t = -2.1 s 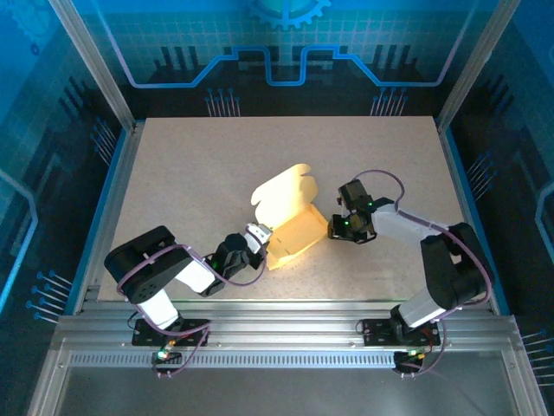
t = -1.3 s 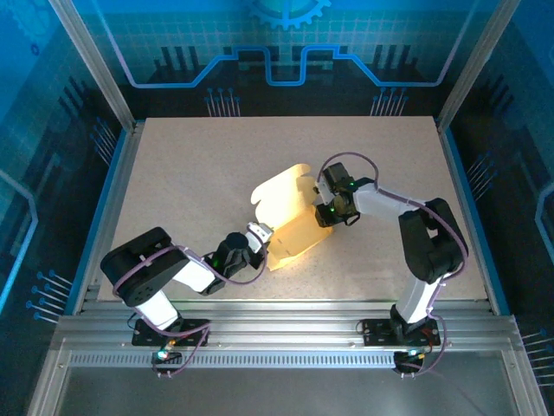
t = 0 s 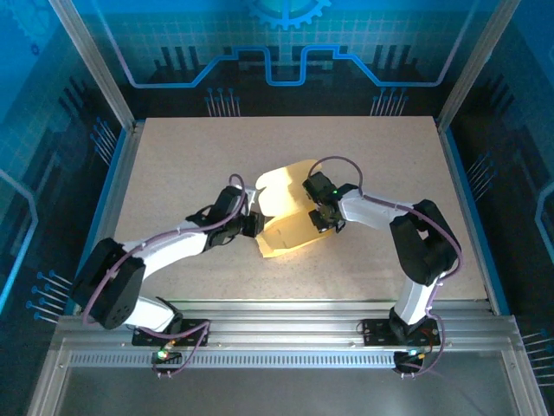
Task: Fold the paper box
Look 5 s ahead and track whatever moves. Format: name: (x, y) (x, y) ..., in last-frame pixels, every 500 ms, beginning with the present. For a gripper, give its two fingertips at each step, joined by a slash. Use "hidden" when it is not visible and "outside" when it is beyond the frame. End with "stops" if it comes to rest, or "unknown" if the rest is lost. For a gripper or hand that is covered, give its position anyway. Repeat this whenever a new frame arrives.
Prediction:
yellow paper box: (291, 208) (289, 207) (287, 206) (285, 204) (282, 203) stops
robot's left gripper: (253, 219)/(261, 221) (260, 224)/(260, 224) (266, 223)/(266, 223) (267, 225)/(267, 225) (267, 221)/(267, 221) (266, 217)/(266, 217) (262, 216)/(265, 212) (241, 228)/(254, 216) (253, 252)/(263, 241) (262, 240)/(271, 231) (277, 231)/(285, 226)
robot's right gripper: (325, 221)/(328, 220) (324, 221)/(326, 220) (320, 222)/(322, 221) (314, 226)/(316, 226) (310, 227)/(311, 227) (306, 228)/(306, 228) (312, 224)/(312, 224) stops

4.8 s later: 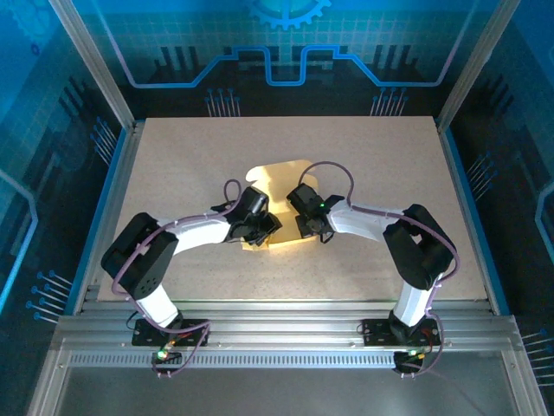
yellow paper box: (280, 205) (279, 207) (281, 206) (292, 197) (295, 188) (297, 178) (297, 180) (296, 182) (290, 189) (287, 190) (279, 193)
robot's left gripper: (269, 235)/(278, 229) (284, 236)/(291, 232) (271, 220)/(284, 214) (198, 220)/(213, 203) (238, 213)/(247, 200) (255, 212)/(262, 203) (257, 212)/(262, 204) (261, 213)/(265, 206) (262, 217)/(267, 210) (265, 222)/(270, 216) (265, 226)/(269, 220)
robot's right gripper: (313, 224)/(313, 224) (313, 225)/(313, 225) (314, 224)/(314, 223) (324, 220)/(325, 220) (318, 208)/(319, 208) (317, 208)/(317, 208) stops

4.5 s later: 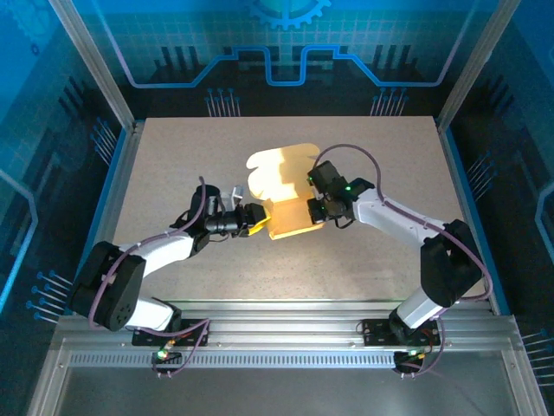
yellow paper box: (287, 190) (279, 193) (271, 196) (263, 198) (257, 204) (253, 207) (251, 202) (246, 208) stops
robot's left gripper: (265, 222)/(270, 216) (265, 226)/(269, 220) (265, 229)/(268, 225) (264, 232)/(266, 230) (263, 233)/(263, 233) (261, 233)/(261, 232) (247, 230)/(248, 230) (226, 235)/(226, 235) (221, 236)/(230, 234) (219, 234)/(232, 229) (204, 235)/(218, 223)
robot's right gripper: (319, 211)/(319, 211) (316, 212)/(316, 212) (312, 211)/(312, 211) (304, 211)/(304, 211) (292, 211)/(292, 211) (279, 209)/(279, 209) (288, 220)/(288, 220) (272, 234)/(272, 234) (270, 232)/(270, 232) (274, 230)/(274, 230) (275, 229)/(275, 229)

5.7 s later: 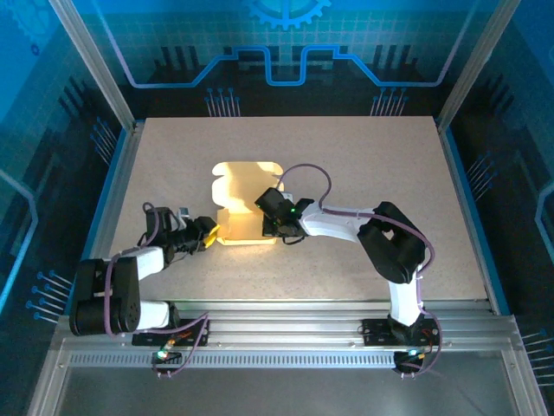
robot's left gripper: (215, 233)/(218, 225) (226, 232)/(228, 227) (228, 231)/(229, 228) (227, 230)/(229, 229) (230, 231)/(232, 229) (235, 228)/(236, 228) (234, 229)/(235, 229) (235, 229)/(235, 229) (228, 231)/(229, 231) (225, 243)/(228, 242) (225, 243)/(227, 242)

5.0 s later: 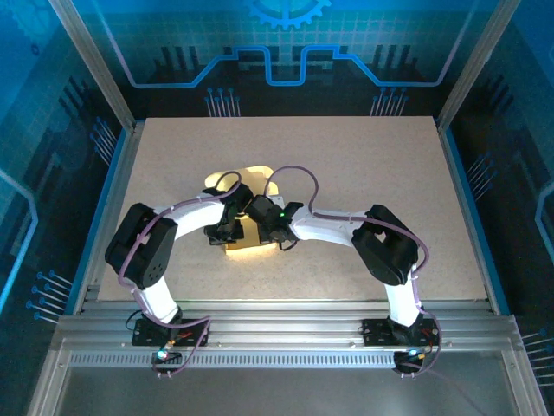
yellow paper box: (245, 206) (244, 208) (243, 209) (243, 209) (244, 208) (250, 206) (263, 194) (265, 170) (261, 166) stops
robot's left gripper: (225, 243)/(227, 242) (220, 239)/(231, 237) (217, 241)/(225, 239) (216, 238)/(228, 234) (222, 238)/(228, 236) (223, 238)/(231, 234) (181, 223)/(194, 210) (225, 223)/(232, 217) (256, 200)/(258, 198) (256, 200)/(257, 198) (254, 209)/(257, 204)
robot's right gripper: (273, 231)/(273, 231) (274, 230)/(274, 230) (270, 230)/(276, 229) (266, 227)/(281, 224) (270, 225)/(275, 224) (274, 223)/(274, 223) (295, 212)/(295, 212) (284, 190)/(284, 190) (271, 195)/(272, 195) (266, 196)/(266, 196) (272, 195)/(272, 195)

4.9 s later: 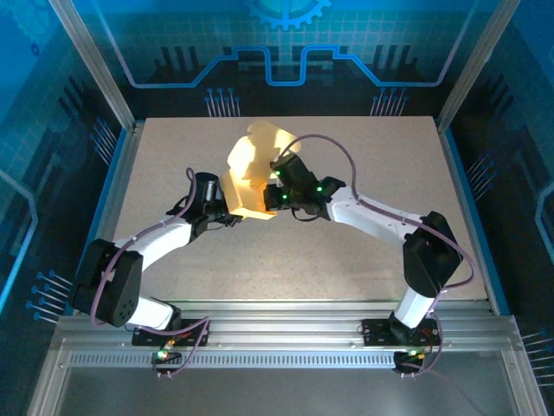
yellow paper box: (258, 170) (264, 166) (261, 166) (298, 191) (302, 196) (301, 196) stops
robot's left gripper: (254, 207)/(256, 203) (266, 215)/(267, 213) (261, 218)/(263, 214) (247, 234)/(250, 228) (242, 231)/(246, 226) (237, 207)/(254, 199) (257, 159)/(275, 165) (268, 161)/(279, 166) (274, 172)/(282, 176) (274, 173)/(282, 177) (272, 175)/(277, 178)
robot's right gripper: (268, 197)/(268, 197) (273, 194)/(273, 194) (277, 192)/(277, 192) (322, 212)/(322, 212) (320, 218)/(333, 218) (321, 193)/(343, 191) (325, 176)/(342, 167) (326, 172)/(335, 165) (325, 180)/(329, 175) (328, 179)/(328, 179) (326, 180)/(326, 180)

